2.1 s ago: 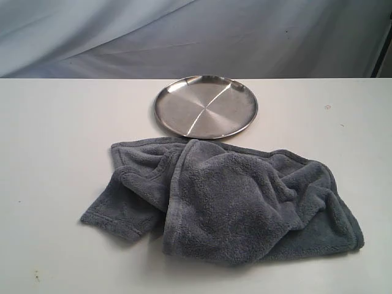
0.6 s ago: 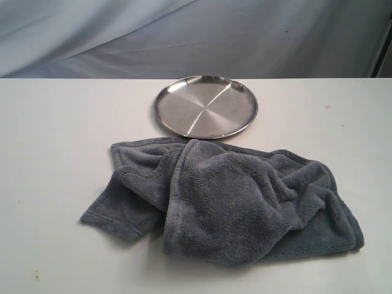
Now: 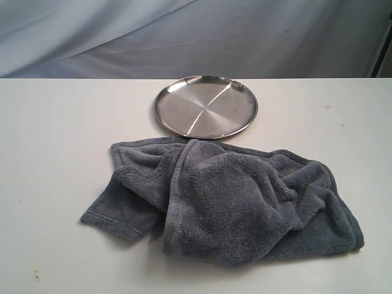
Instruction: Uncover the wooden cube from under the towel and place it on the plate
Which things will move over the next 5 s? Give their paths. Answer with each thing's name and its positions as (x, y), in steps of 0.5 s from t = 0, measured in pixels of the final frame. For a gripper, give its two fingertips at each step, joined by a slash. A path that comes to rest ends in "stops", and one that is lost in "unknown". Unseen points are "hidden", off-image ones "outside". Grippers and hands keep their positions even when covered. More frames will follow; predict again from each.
robot's right gripper: outside outside outside outside outside outside (364, 235)/(364, 235) (236, 249)/(236, 249) (280, 220)/(280, 220) (252, 128)/(252, 128) (179, 165)/(179, 165)

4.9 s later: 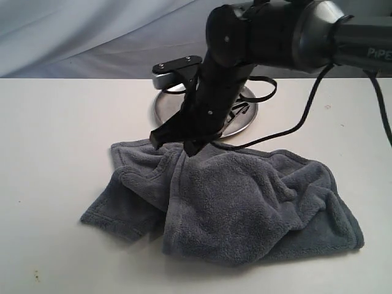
robot's right gripper: (187, 153)/(187, 153) (165, 220)/(165, 220) (260, 232)/(260, 232) (307, 165)/(307, 165) (255, 138)/(255, 138) (187, 138)/(187, 138) (143, 205)/(143, 205) (211, 261)/(211, 261) (294, 205)/(294, 205) (289, 149)/(289, 149) (222, 138)/(222, 138)

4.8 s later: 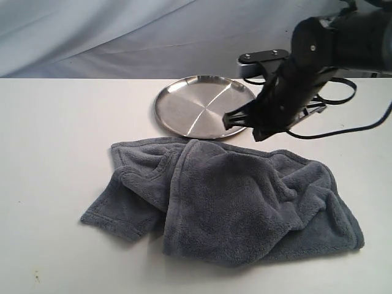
grey towel: (223, 200) (223, 200) (223, 200) (223, 200) (223, 200) (223, 200) (223, 200) (215, 179) (201, 156) (173, 140) (144, 125)
robot's right gripper: (254, 137)/(254, 137) (173, 171)/(173, 171) (241, 211)/(241, 211) (234, 165)/(236, 164) (213, 178)/(252, 155) (206, 201)/(242, 176) (219, 192)/(229, 185) (230, 177)/(230, 177) (241, 46)/(243, 46) outside outside

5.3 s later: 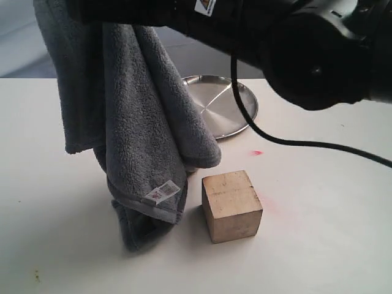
grey towel: (127, 115) (126, 146) (133, 169) (139, 180) (143, 184) stops
robot's right gripper: outside (98, 50)/(99, 50) (140, 116)/(141, 116) (171, 159)/(172, 158) (150, 152)/(188, 132) (161, 122)/(206, 102) (210, 164)/(257, 154) (219, 168)/(279, 156) (211, 182)/(269, 169) (194, 196)/(252, 183) (201, 194)/(260, 185)

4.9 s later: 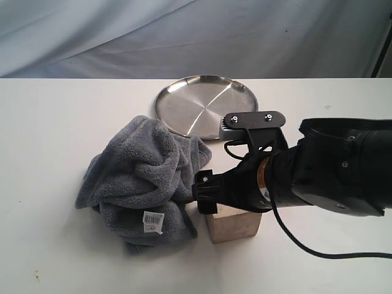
wooden cube: (232, 206) (232, 206) (232, 206) (232, 206) (230, 207) (227, 206) (225, 200) (251, 167) (202, 85) (206, 94) (207, 97)
robot's right gripper: (200, 194)/(260, 187) (203, 206)/(258, 187) (199, 215)/(254, 197) (196, 213)/(251, 198) (196, 213)/(250, 198) (201, 211)/(245, 198) (199, 198)/(244, 185) (226, 165)/(271, 156) (183, 87)/(219, 72) (189, 90)/(220, 82) (190, 95)/(221, 88)

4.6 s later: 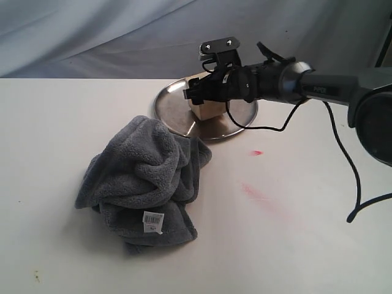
robot's right gripper: (190, 92)/(221, 85) (190, 95)/(221, 88) (186, 82)/(225, 71) (195, 64)/(238, 48) (241, 30)/(252, 26) outside outside stops

